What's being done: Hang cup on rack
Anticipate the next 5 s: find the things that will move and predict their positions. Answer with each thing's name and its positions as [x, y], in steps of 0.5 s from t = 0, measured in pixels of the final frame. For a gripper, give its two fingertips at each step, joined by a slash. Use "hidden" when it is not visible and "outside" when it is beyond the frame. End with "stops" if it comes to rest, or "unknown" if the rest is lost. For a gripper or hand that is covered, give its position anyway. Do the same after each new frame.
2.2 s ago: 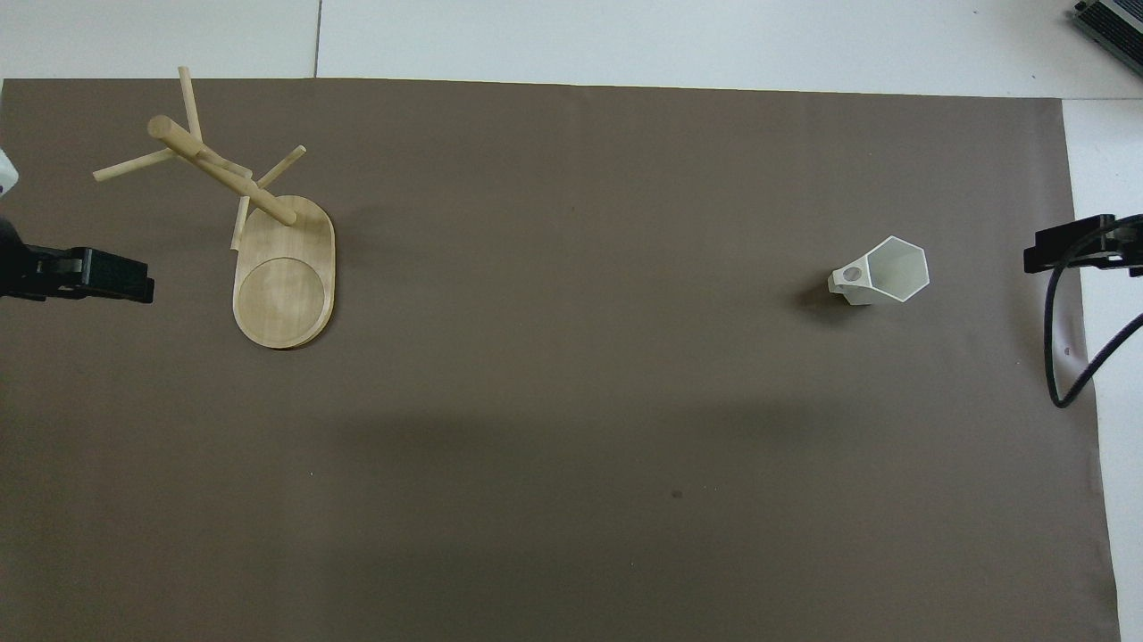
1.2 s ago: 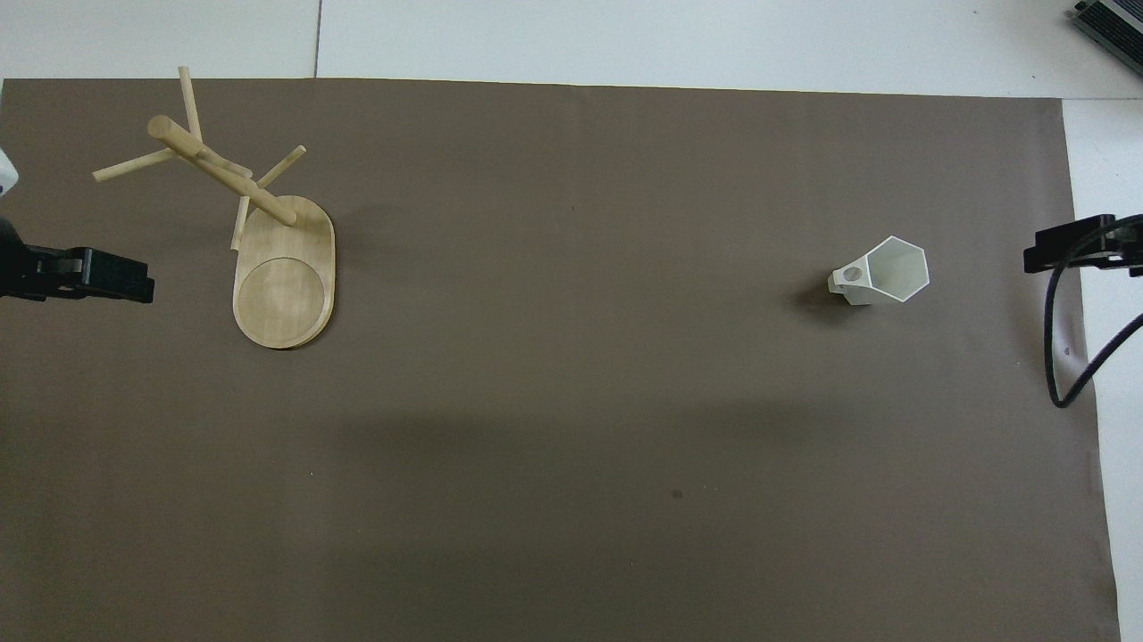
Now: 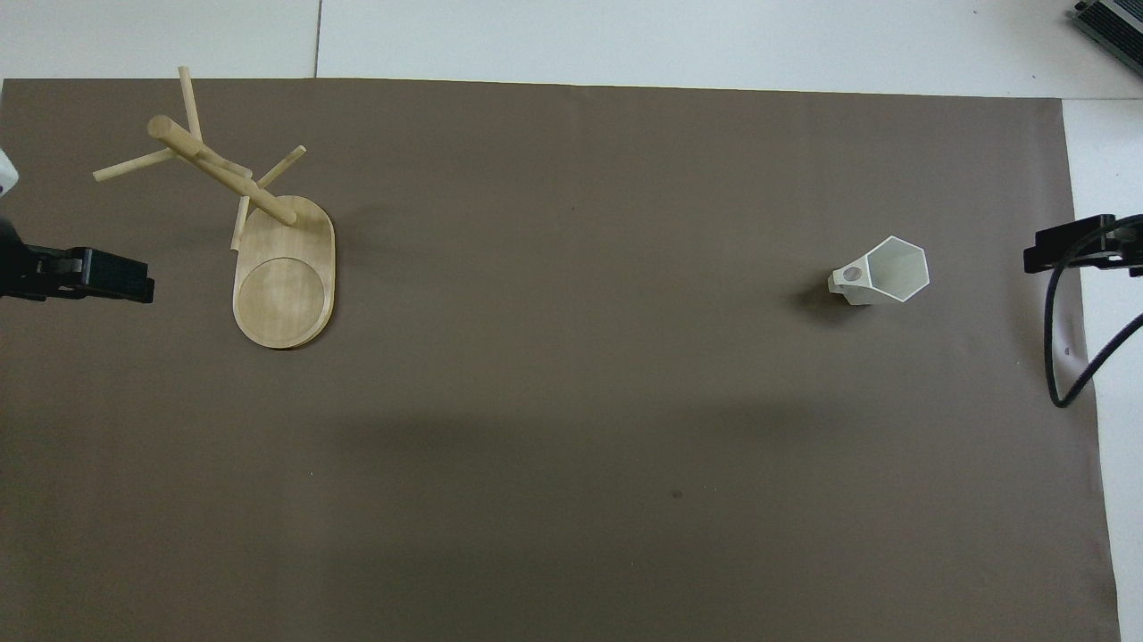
robot's right gripper: [1131, 264]/[1032, 261] [1131, 264]/[1032, 261] [1131, 264]/[1032, 261] [1129, 259]/[1031, 255] [1117, 256]/[1023, 254] [1098, 262]/[1012, 258] [1069, 260]/[990, 255] [1044, 257]/[969, 252] [1005, 249]/[935, 242] [946, 247]/[881, 241] [961, 248]/[897, 244]

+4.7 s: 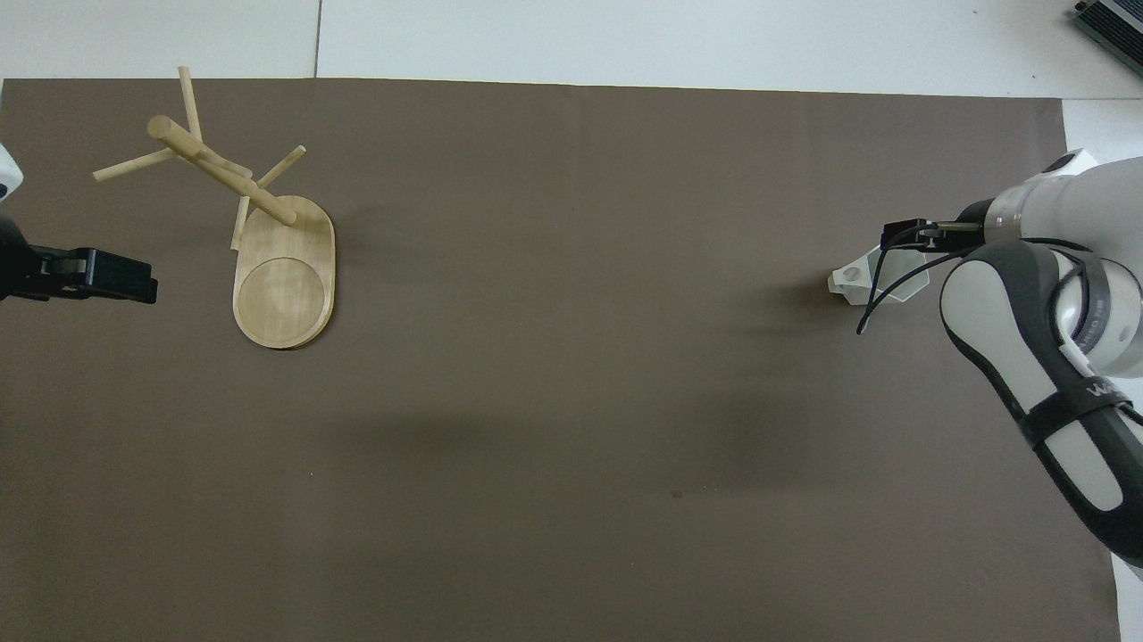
white hexagonal cup: [882, 273] [882, 273] [882, 273] [882, 273] [882, 273] [882, 273] [882, 274] [882, 277] [882, 278] [880, 279] [841, 273]
robot's left gripper: [148, 291]/[46, 289] [171, 308]/[71, 304] [195, 322]/[101, 338] [215, 307]/[135, 352] [234, 293]/[176, 363] [256, 295]/[211, 376] [252, 285]/[222, 373] [266, 273]/[260, 368] [283, 266]/[295, 360] [308, 272]/[326, 360] [321, 260]/[345, 344]
robot's right gripper: [949, 248]/[885, 242] [966, 252]/[902, 250] [956, 267]/[893, 267] [954, 273]/[892, 273] [948, 283]/[889, 280] [941, 282]/[891, 279] [924, 282]/[900, 281] [915, 282]/[907, 281] [914, 281]/[909, 281] [913, 281]/[907, 281] [871, 275]/[866, 275]

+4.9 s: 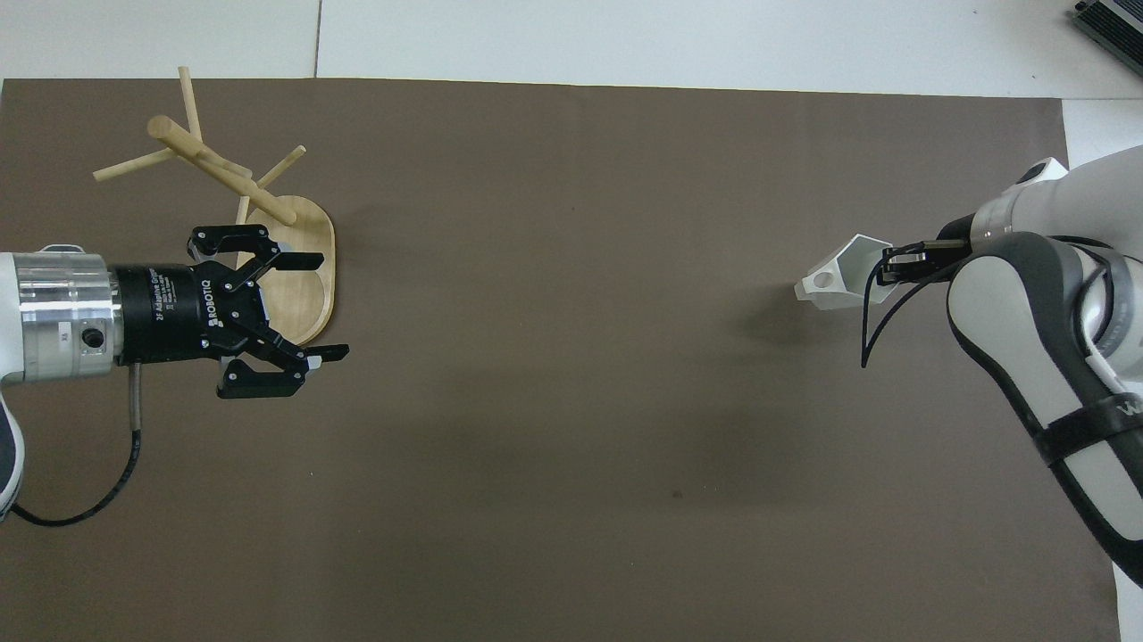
white hexagonal cup: [848, 275] [779, 255] [647, 279] [573, 304] [518, 324] [489, 349] [472, 352] [462, 345] [459, 342] stops
robot's left gripper: [319, 261]/[342, 345] [385, 282]/[398, 372] [411, 281]/[422, 372] [422, 268]/[434, 354] [446, 283]/[450, 370] [437, 289]/[433, 382] [433, 290]/[430, 382] [413, 313]/[401, 405] [400, 312]/[387, 405] [397, 289]/[394, 383] [440, 300]/[438, 395]
robot's right gripper: [880, 277]/[874, 276] [787, 265]/[782, 264] [687, 287]/[681, 286] [606, 312]/[600, 311] [563, 346]/[557, 345] [539, 364]/[533, 364] [528, 360]/[522, 360] [513, 355]/[506, 354] [513, 350]/[507, 349] stops

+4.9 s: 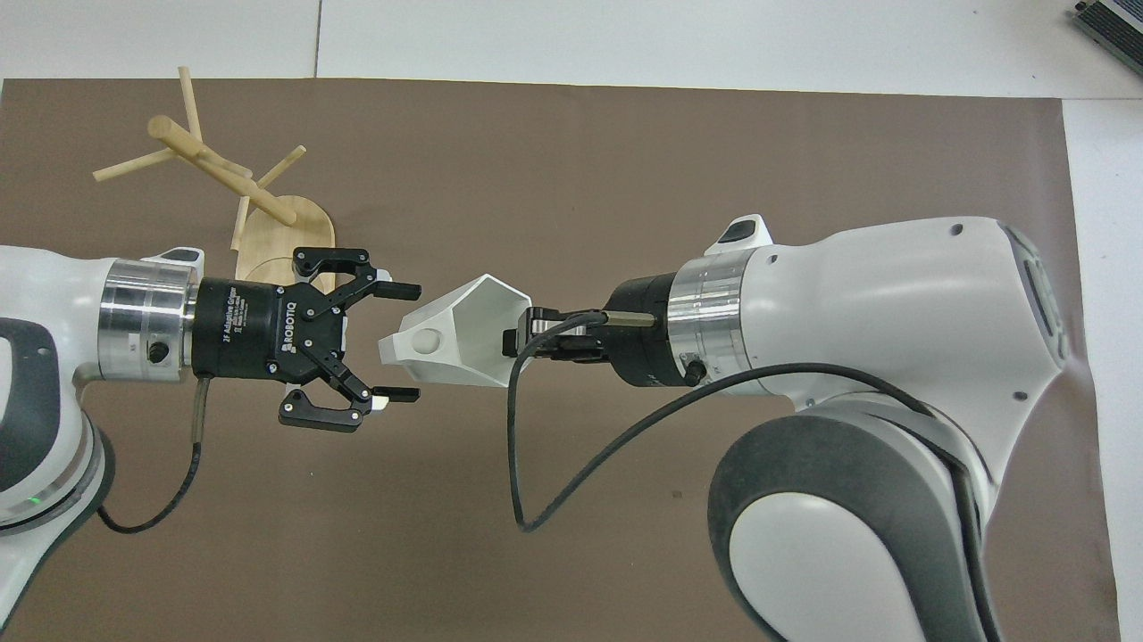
white hexagonal cup: [461, 335] [460, 334] [457, 333] [455, 333] [448, 354] [401, 335] [349, 282] [329, 253] [310, 226] [292, 204] [282, 192]
robot's left gripper: [438, 299]/[437, 394] [440, 309]/[440, 382] [438, 308]/[438, 383] [437, 312]/[436, 386] [427, 329]/[426, 400] [368, 329]/[373, 393] [308, 279]/[333, 327] [284, 251]/[319, 288] [275, 241]/[313, 269] [258, 226]/[300, 248] [253, 220]/[296, 240]
robot's right gripper: [514, 344]/[507, 343] [514, 344]/[507, 343] [515, 344]/[503, 342] [551, 350]/[482, 335] [557, 350]/[481, 334] [608, 328]/[529, 322] [719, 277]/[643, 266] [824, 247]/[747, 237] [953, 237]/[872, 232] [1034, 250]/[952, 239] [1046, 271]/[964, 258]

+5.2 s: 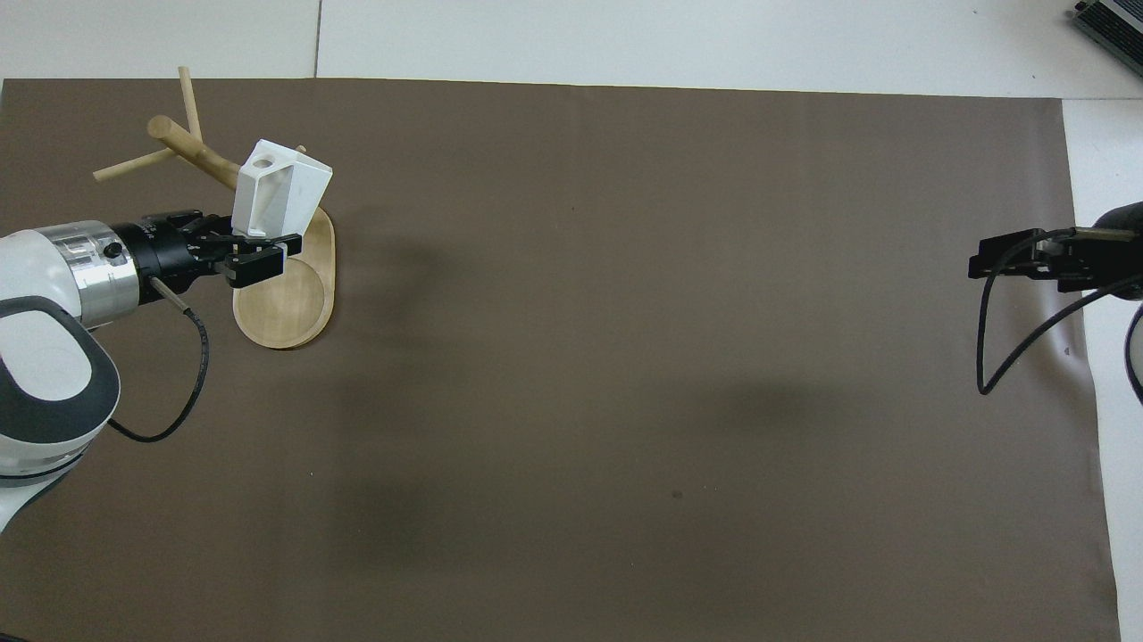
white hexagonal cup: [280, 191] [273, 191] [258, 184] [249, 179] [245, 177] [258, 180] stops
robot's left gripper: [251, 220]/[294, 239] [241, 217]/[284, 234] [228, 214]/[272, 227] [225, 213]/[269, 223] [223, 212]/[268, 220] [213, 212]/[270, 223] [223, 215]/[279, 237] [188, 224]/[245, 267] [138, 197]/[174, 276] [127, 191]/[98, 277] [123, 237]/[40, 285]
robot's right gripper: [1058, 280]/[974, 268] [1085, 295]/[996, 282] [1105, 299]/[1013, 285] [1133, 290]/[1036, 279] stops

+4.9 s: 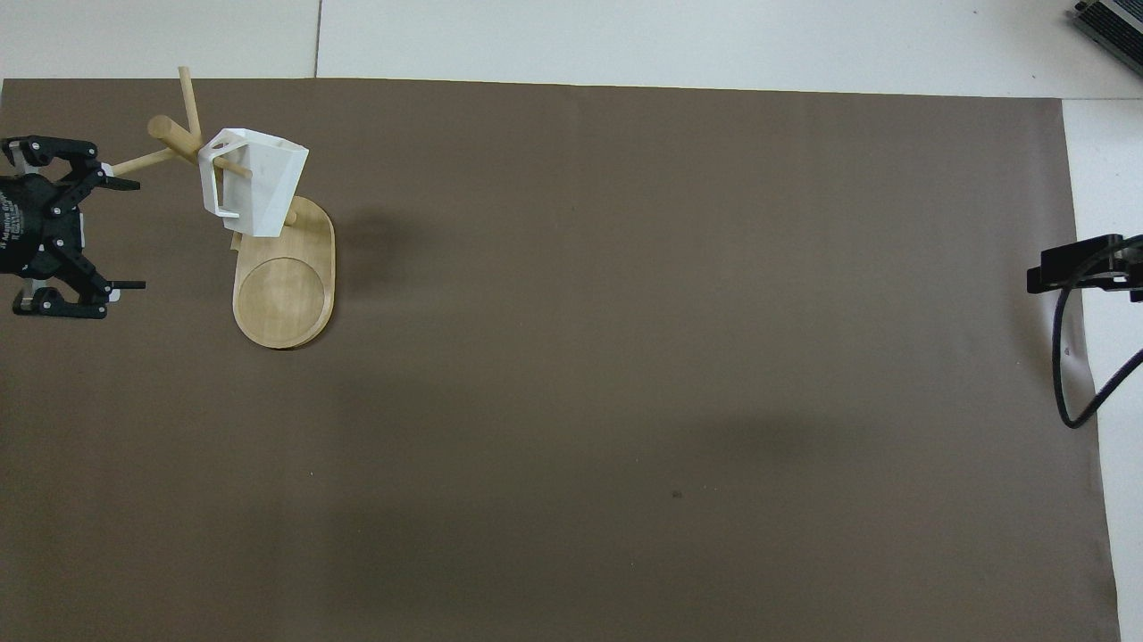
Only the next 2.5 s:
robot's left gripper: [127, 227]/[54, 284] [107, 274]/[7, 297] [105, 289]/[1, 300] [117, 298]/[10, 297] [97, 294]/outside [109, 288]/[4, 290]

